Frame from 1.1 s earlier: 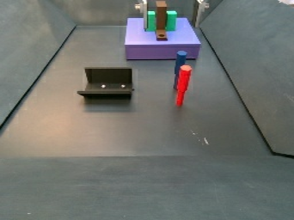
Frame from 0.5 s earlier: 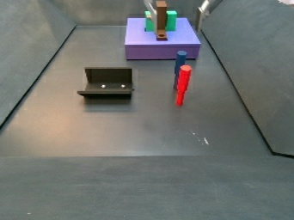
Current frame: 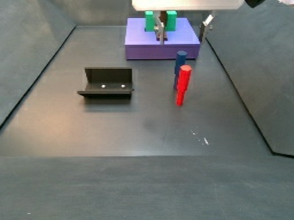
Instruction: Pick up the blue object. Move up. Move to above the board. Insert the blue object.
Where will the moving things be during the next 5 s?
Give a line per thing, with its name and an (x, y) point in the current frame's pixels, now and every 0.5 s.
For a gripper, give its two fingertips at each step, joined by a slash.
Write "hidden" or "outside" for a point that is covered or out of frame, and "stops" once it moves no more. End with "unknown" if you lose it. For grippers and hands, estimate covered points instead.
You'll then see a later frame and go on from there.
blue peg: (179, 70) (179, 70) (179, 69) (177, 68) (176, 68) (177, 64) (178, 51) (184, 12) hidden hidden hidden
gripper: (161, 42)/(198, 42) (161, 53)/(196, 53) (162, 64)/(195, 64) (168, 61)/(184, 62) (168, 62)/(183, 62) (169, 60)/(184, 60) (169, 46)/(185, 47) outside outside outside outside

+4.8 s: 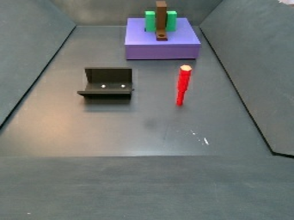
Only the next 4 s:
blue peg: hidden hidden (158, 2) (158, 4) (158, 5) (158, 5) (159, 6) (159, 9) (159, 13)
gripper: outside outside outside outside outside outside outside outside (151, 6)/(161, 6)

